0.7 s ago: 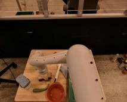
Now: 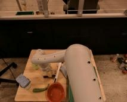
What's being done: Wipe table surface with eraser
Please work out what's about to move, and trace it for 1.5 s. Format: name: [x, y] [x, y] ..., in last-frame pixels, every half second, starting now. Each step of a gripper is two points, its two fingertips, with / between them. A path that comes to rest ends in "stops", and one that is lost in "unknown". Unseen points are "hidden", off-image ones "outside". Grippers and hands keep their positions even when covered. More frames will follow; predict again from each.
eraser with dark felt base: [49, 75] [49, 73] [44, 74] [45, 78]
robot's right gripper: [51, 75]/[51, 74] [50, 72]/[50, 71] [45, 74]/[44, 73] [45, 77]/[45, 76]

